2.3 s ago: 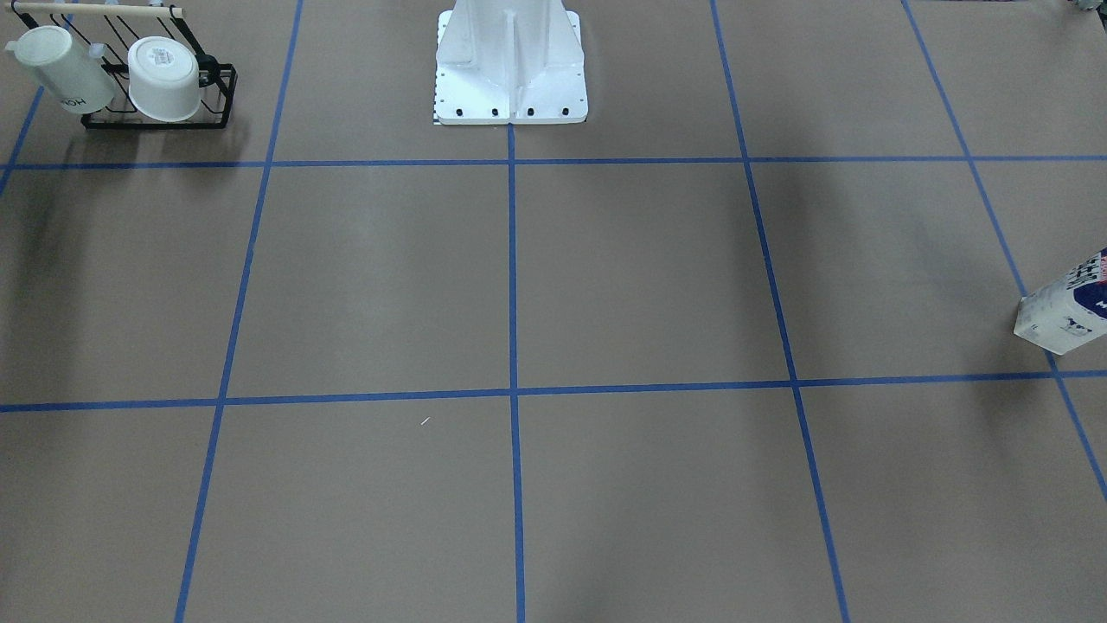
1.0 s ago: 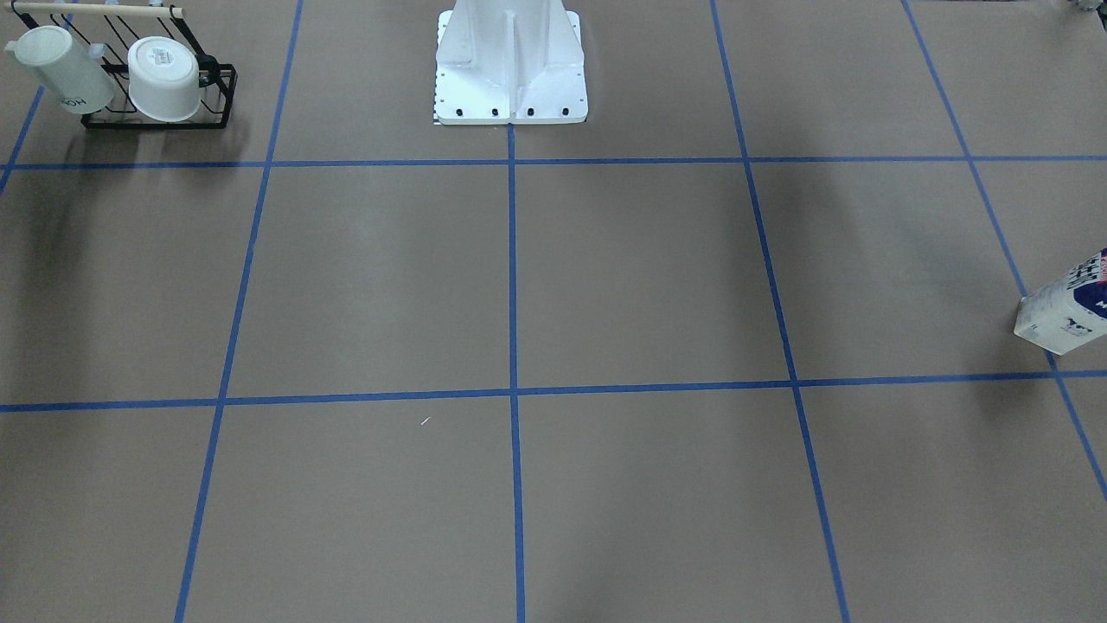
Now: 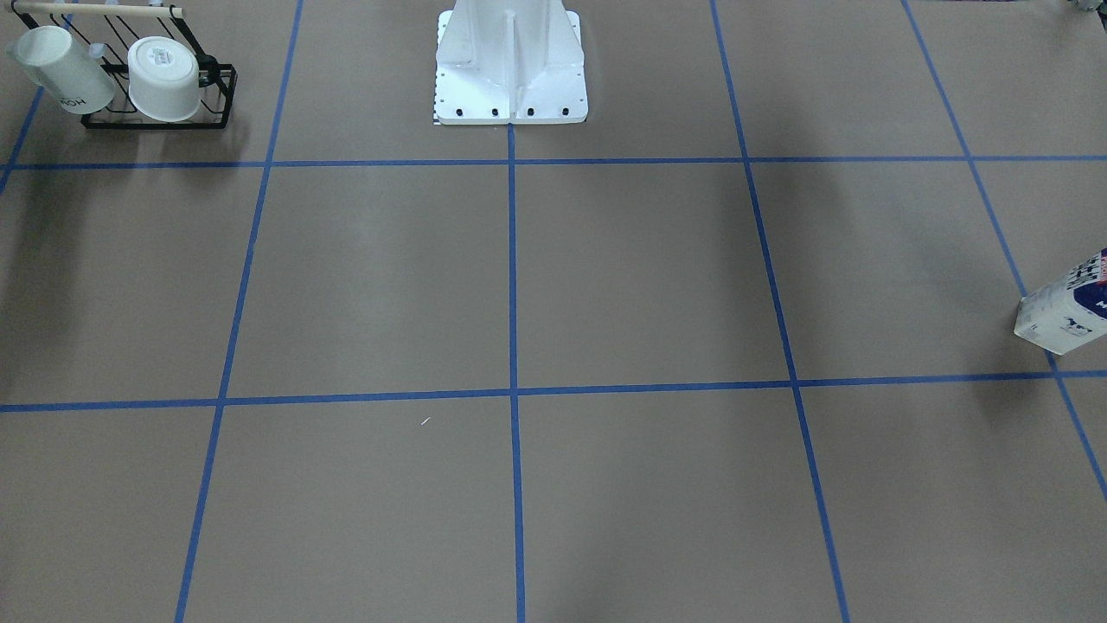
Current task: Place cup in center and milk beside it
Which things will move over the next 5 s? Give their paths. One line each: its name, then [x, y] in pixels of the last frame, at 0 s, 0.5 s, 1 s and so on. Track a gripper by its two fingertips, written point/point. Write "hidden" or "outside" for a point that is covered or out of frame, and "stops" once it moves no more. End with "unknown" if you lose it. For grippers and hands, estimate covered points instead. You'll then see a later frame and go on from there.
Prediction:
white mug: hidden hidden hidden hidden hidden [3, 374] [165, 353] [375, 326] [482, 303] [498, 292] [499, 292]
robot's right gripper: outside outside outside outside outside [85, 354]/[82, 355] [319, 333]/[316, 334] [467, 292]/[465, 293] [517, 271]/[515, 272] [528, 268]/[526, 269] [548, 262]/[511, 276]

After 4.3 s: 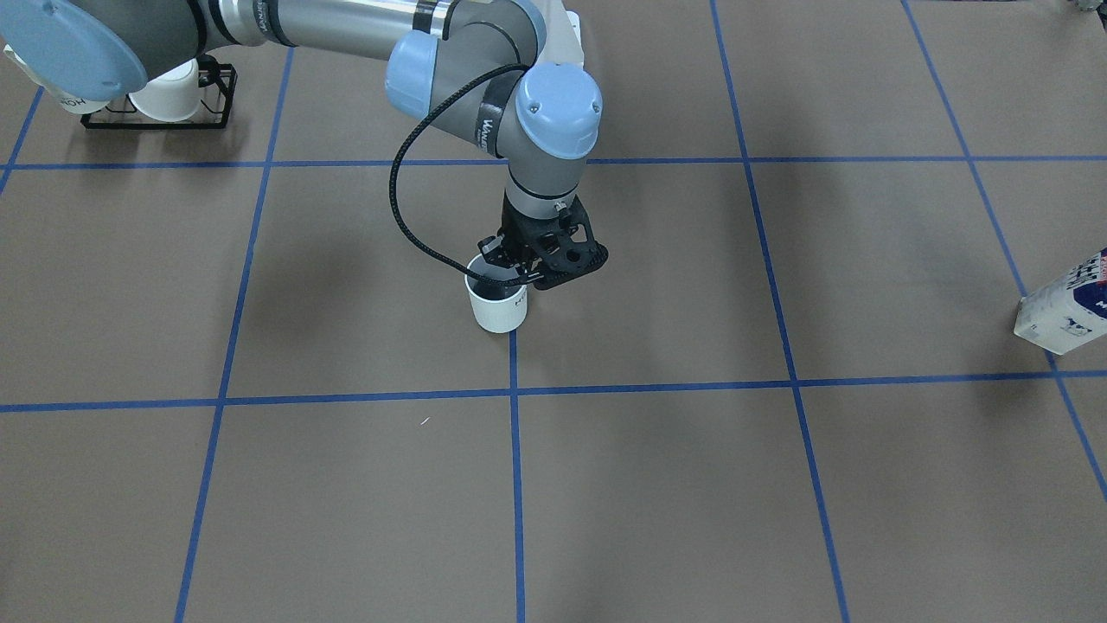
robot's right gripper: [524, 269]/[522, 269] [535, 267]/[521, 272] [550, 266]/[494, 286] [418, 325]/[338, 345] [115, 344]/[17, 370] outside outside stops

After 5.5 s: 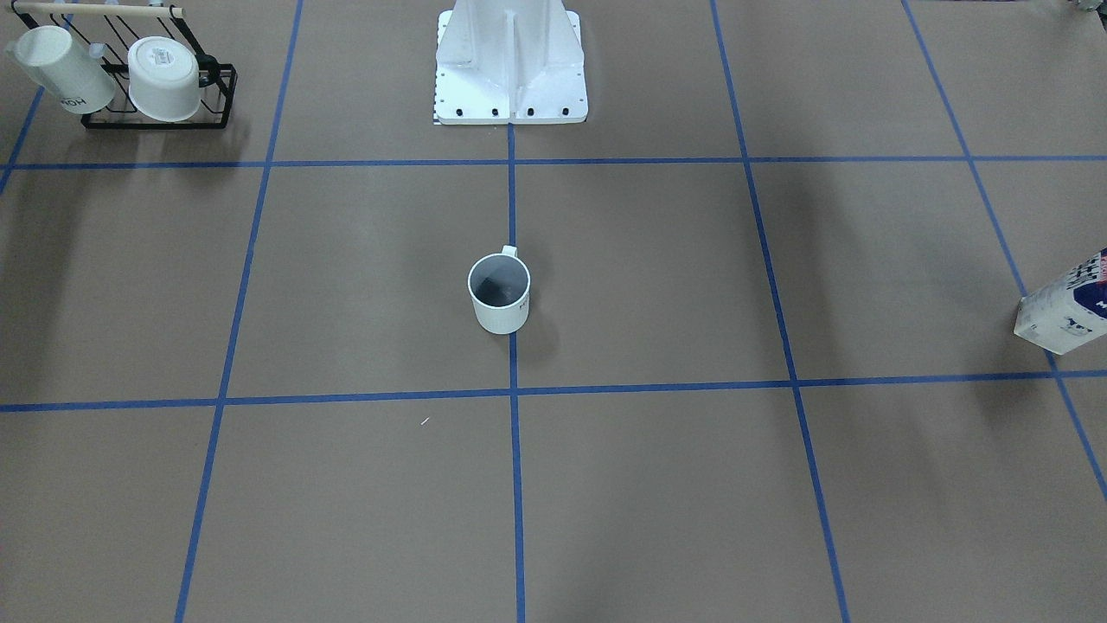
blue and white milk carton: [1078, 299] [1078, 298] [1078, 297] [1068, 289] [1050, 275] [1025, 257] [941, 245] [800, 241] [699, 244] [628, 254] [564, 263]
robot's left gripper: outside outside outside outside outside [1105, 229]/[1101, 226] [999, 216]/[994, 214] [806, 217]/[802, 215] [661, 228]/[657, 227] [591, 235]/[586, 235] [566, 237]/[561, 236]

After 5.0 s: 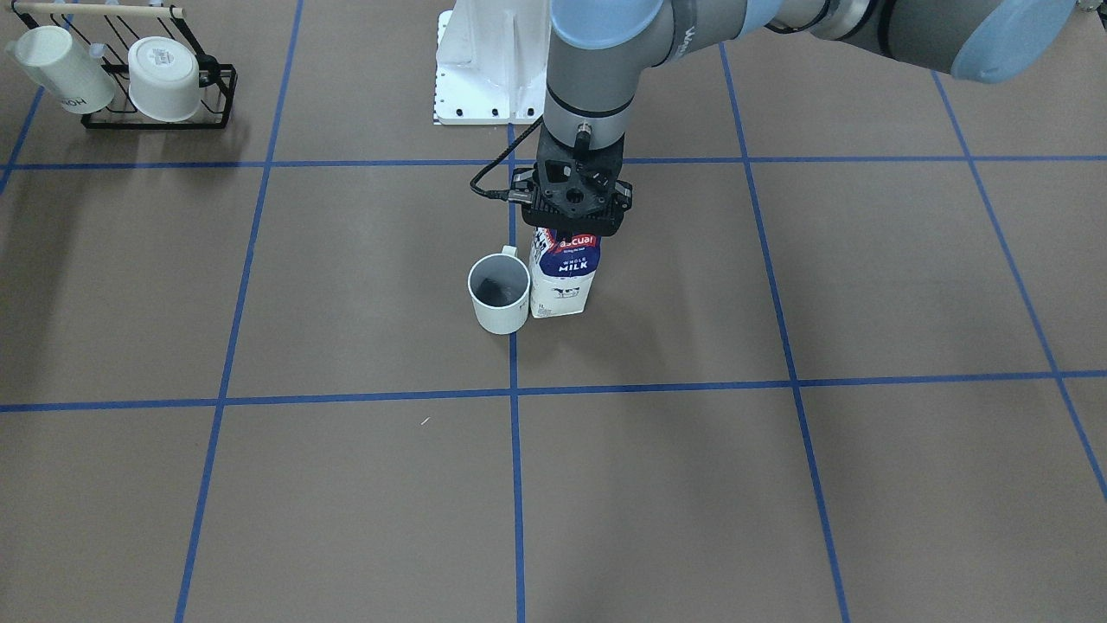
robot's left gripper: [566, 237]/[562, 236] [564, 239]/[560, 239] [560, 247]/[553, 245] [565, 262]/[521, 255] [610, 263]/[536, 247] [829, 307]/[752, 284] outside/[1076, 284] outside outside outside outside

